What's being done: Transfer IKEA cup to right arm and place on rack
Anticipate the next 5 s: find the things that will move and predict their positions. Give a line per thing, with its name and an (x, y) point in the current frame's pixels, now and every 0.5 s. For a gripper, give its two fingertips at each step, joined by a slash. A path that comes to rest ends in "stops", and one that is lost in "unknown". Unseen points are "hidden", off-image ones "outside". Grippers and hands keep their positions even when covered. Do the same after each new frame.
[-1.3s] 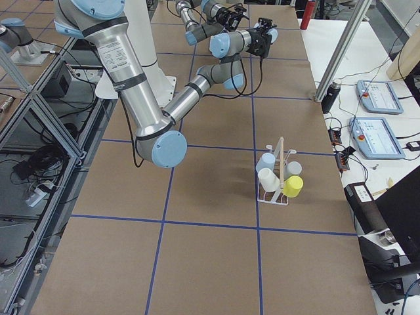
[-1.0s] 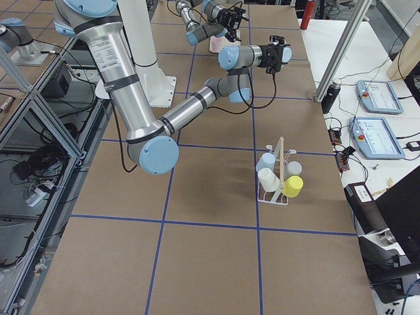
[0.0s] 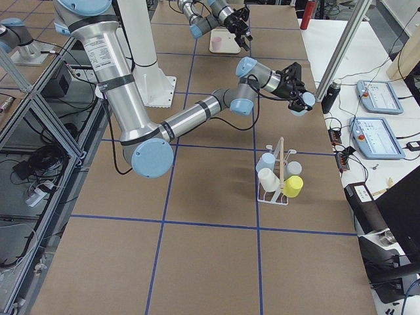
light blue cup: (303, 104) (302, 118) (302, 133) (302, 148) (299, 149) (296, 149) (294, 153) stops
robot's left gripper: (249, 49)/(252, 40) (246, 44)/(248, 38) (245, 44)/(247, 38) (245, 44)/(247, 38) (245, 44)/(247, 38) (245, 44)/(247, 38) (245, 44)/(247, 37) (245, 43)/(247, 37) (243, 34)/(244, 31) (239, 25)/(238, 28) (229, 25)/(225, 30)
robot's right gripper: (311, 96)/(311, 108) (318, 122)/(319, 133) (317, 137)/(317, 146) (311, 143)/(311, 152) (307, 144)/(307, 153) (304, 144)/(305, 153) (301, 142)/(302, 154) (299, 134)/(301, 147) (291, 110)/(294, 125) (276, 87)/(278, 104) (268, 69)/(268, 88)

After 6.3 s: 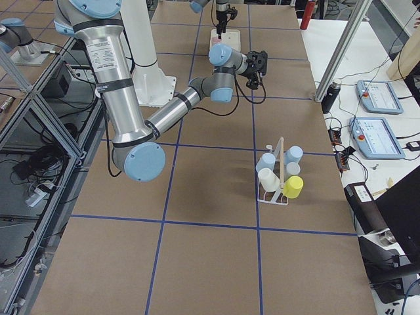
pink cup: (217, 43) (217, 43) (217, 43) (217, 43) (218, 43) (232, 33) (246, 24) (256, 19) (262, 17) (262, 19) (256, 25)
robot's left gripper: (224, 33)/(220, 38) (222, 35)/(218, 40) (221, 37)/(218, 41) (220, 39)/(218, 41) (217, 39)/(217, 39) (228, 26)/(228, 26) (246, 18)/(246, 18) (257, 15)/(257, 15) (261, 20)/(261, 20) (260, 25)/(260, 25) (249, 32)/(249, 31)
robot's right gripper: (263, 64)/(261, 84) (263, 64)/(261, 84) (263, 64)/(261, 84) (263, 64)/(261, 84) (263, 64)/(261, 83) (263, 62)/(261, 82) (263, 57)/(260, 77) (258, 48)/(255, 68) (254, 37)/(250, 57) (252, 30)/(248, 49) (250, 27)/(247, 46)

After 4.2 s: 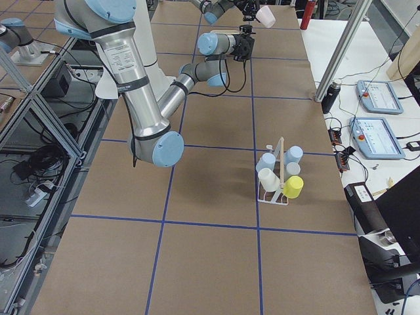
pink cup: (265, 16) (259, 22) (253, 27) (249, 32) (248, 34) (248, 35) (247, 37) (247, 38) (248, 39) (259, 58) (271, 79)
robot's left gripper: (262, 21)/(262, 21) (255, 29)/(255, 28) (247, 32)/(248, 32) (242, 36)/(243, 36) (242, 39)/(242, 38) (240, 40)/(241, 40) (239, 40)/(239, 40) (237, 43)/(240, 39) (232, 47)/(241, 32) stops
robot's right gripper: (254, 33)/(250, 52) (251, 29)/(247, 48) (250, 26)/(246, 45) (250, 26)/(246, 44) (250, 26)/(246, 45) (250, 27)/(246, 45) (250, 27)/(246, 45) (251, 31)/(248, 44) (253, 31)/(250, 44) (271, 28)/(268, 43) (279, 58)/(278, 73)

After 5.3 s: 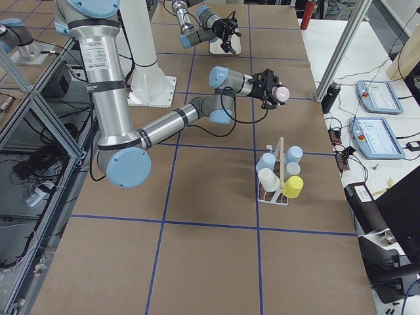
pink cup: (280, 94) (274, 110) (271, 123) (269, 128) (269, 133) (269, 136) (269, 141) (269, 147) (267, 150) stops
robot's right gripper: (285, 87)/(284, 101) (284, 110)/(281, 121) (277, 121)/(273, 130) (277, 126)/(273, 134) (278, 129)/(274, 138) (278, 132)/(274, 140) (277, 138)/(273, 146) (277, 143)/(273, 151) (276, 142)/(271, 151) (274, 133)/(269, 144) (273, 123)/(271, 135)

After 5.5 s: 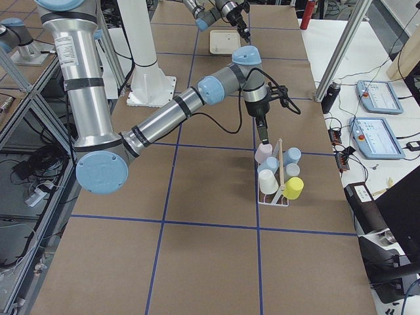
robot's left gripper: (249, 41)/(250, 36) (259, 20)/(256, 23) (263, 2)/(258, 9) outside/(257, 2) outside/(253, 4) outside outside outside outside outside outside
robot's right gripper: (264, 128)/(266, 144) (253, 145)/(257, 162) (250, 155)/(254, 173) (246, 162)/(250, 182) (239, 171)/(240, 192) (236, 175)/(236, 196) (230, 175)/(229, 197) (225, 188)/(225, 211) (224, 194)/(224, 218) stops

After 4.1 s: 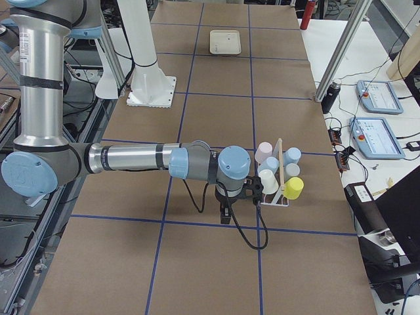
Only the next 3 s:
robot's right gripper: (224, 194)/(224, 218) (224, 196)/(224, 219) (225, 196)/(224, 220) (225, 199)/(224, 223) (227, 204)/(227, 229) (230, 199)/(229, 223) (230, 198)/(228, 221)

